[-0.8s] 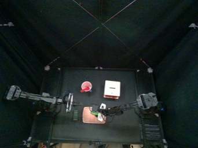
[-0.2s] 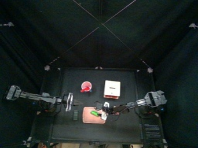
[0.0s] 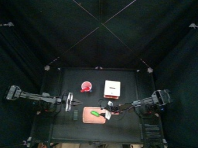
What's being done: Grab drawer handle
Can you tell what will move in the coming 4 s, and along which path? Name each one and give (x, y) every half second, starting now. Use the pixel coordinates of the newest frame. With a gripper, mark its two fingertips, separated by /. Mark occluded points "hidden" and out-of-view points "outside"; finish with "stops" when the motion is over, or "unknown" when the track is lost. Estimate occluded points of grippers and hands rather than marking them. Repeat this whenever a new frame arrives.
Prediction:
robot's left gripper: (81, 102)/(81, 105) (86, 97)/(86, 101) (93, 91)/(94, 96) (101, 86)/(102, 91) (108, 85)/(109, 89) stops
robot's right gripper: (100, 115)/(101, 108) (107, 107)/(110, 102) (112, 99)/(116, 95) (115, 96)/(120, 93) (114, 100)/(119, 98) (111, 100)/(117, 99) (109, 101)/(115, 100) (109, 98)/(115, 98) (108, 98)/(114, 97)

